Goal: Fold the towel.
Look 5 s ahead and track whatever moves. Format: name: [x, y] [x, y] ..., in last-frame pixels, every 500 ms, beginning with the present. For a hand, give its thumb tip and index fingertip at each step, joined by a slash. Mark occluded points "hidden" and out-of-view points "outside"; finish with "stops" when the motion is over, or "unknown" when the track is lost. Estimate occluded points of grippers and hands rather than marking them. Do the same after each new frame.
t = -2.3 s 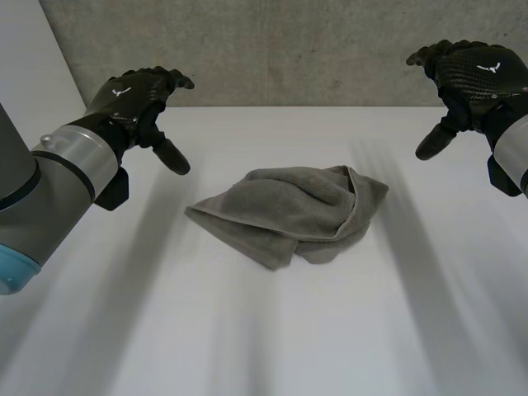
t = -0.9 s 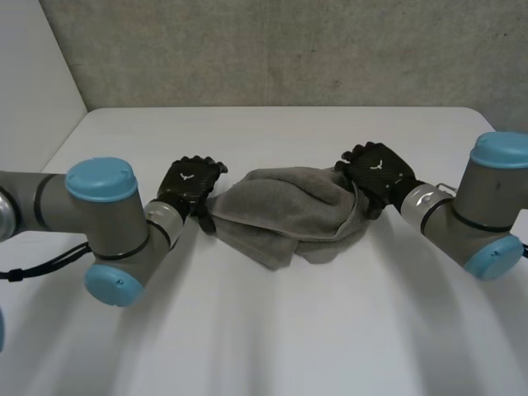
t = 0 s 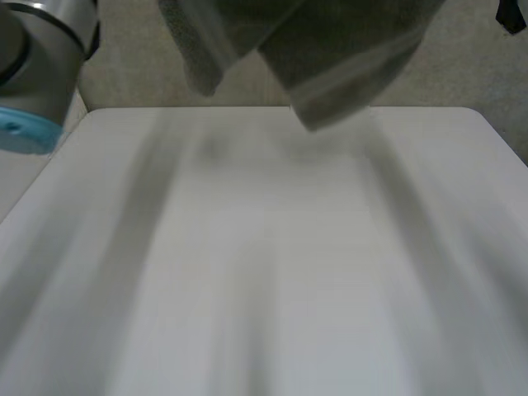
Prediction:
grey towel: [301, 23] [271, 219] [267, 222] [265, 224] [266, 223] [271, 224] [276, 226] [280, 227] [280, 227] [275, 204] [274, 206]
left robot hand: outside [145, 221]/[154, 195] [143, 257]/[157, 211] [150, 279]/[167, 228] [150, 284]/[169, 231] [160, 279]/[181, 229] [173, 273]/[195, 226] [190, 268]/[214, 229] [185, 272]/[200, 249] [101, 233]/[106, 213] [100, 225]/[107, 203]
right robot hand: outside [372, 306]/[323, 230] [365, 252]/[325, 199] [366, 232]/[335, 190] [378, 212]/[357, 186] [391, 216]/[373, 196] [402, 227]/[386, 208] [412, 236]/[396, 219] [412, 235]/[397, 218] [439, 209]/[430, 187] [441, 209]/[429, 187]

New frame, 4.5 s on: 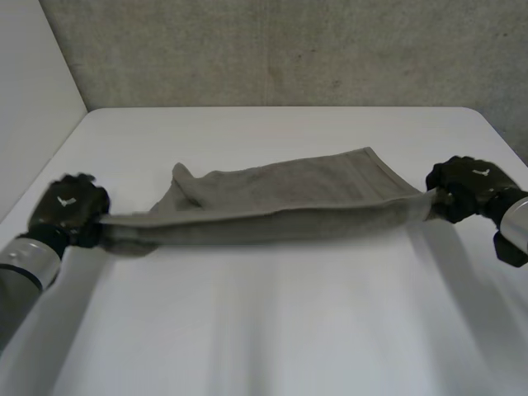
grey towel: [275, 204] [274, 206] [274, 209] [271, 208] [265, 202] [259, 197] [263, 186] [269, 173] [260, 91] [272, 188] [283, 228]
left robot hand: [101, 233]/[106, 213] [100, 225]/[107, 203] [99, 217]/[108, 193] [104, 210]/[113, 186] [115, 207]/[123, 186] [127, 203]/[133, 186] [119, 170]/[125, 153] [106, 130]/[113, 113] [86, 63]/[92, 39] [91, 170]/[100, 147] [126, 201]/[136, 184]
right robot hand: [439, 209]/[430, 187] [441, 209]/[429, 187] [443, 209]/[427, 187] [437, 210]/[421, 187] [421, 211]/[407, 190] [405, 212]/[392, 193] [420, 168]/[409, 149] [444, 113]/[434, 93] [439, 49]/[431, 22] [477, 159]/[465, 139] [449, 201]/[438, 184]

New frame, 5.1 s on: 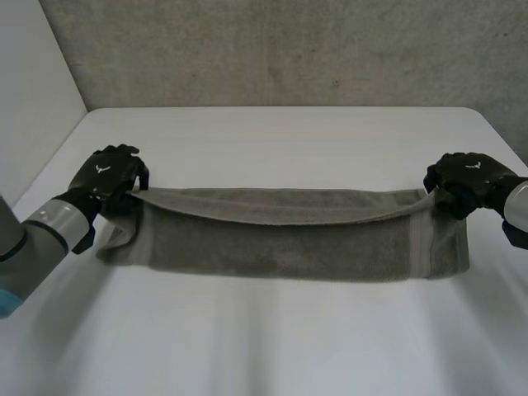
grey towel: [285, 233] [283, 229] [280, 226] [278, 225] [278, 225] [299, 228] [333, 232] [351, 236] [305, 241] [295, 243] [294, 243]
left robot hand: [134, 204]/[144, 187] [144, 199]/[153, 185] [143, 211]/[154, 165] [136, 197]/[151, 141] [143, 217]/[158, 151] [150, 232]/[163, 160] [153, 236]/[166, 163] [155, 240]/[169, 166] [155, 240]/[170, 166] [230, 259]/[256, 180] [223, 263]/[239, 193]
right robot hand: [441, 205]/[429, 190] [425, 200]/[415, 184] [419, 213]/[400, 164] [426, 217]/[408, 158] [429, 249]/[404, 185] outside outside outside [225, 268]/[196, 226] [333, 262]/[302, 203] [368, 288]/[337, 222]

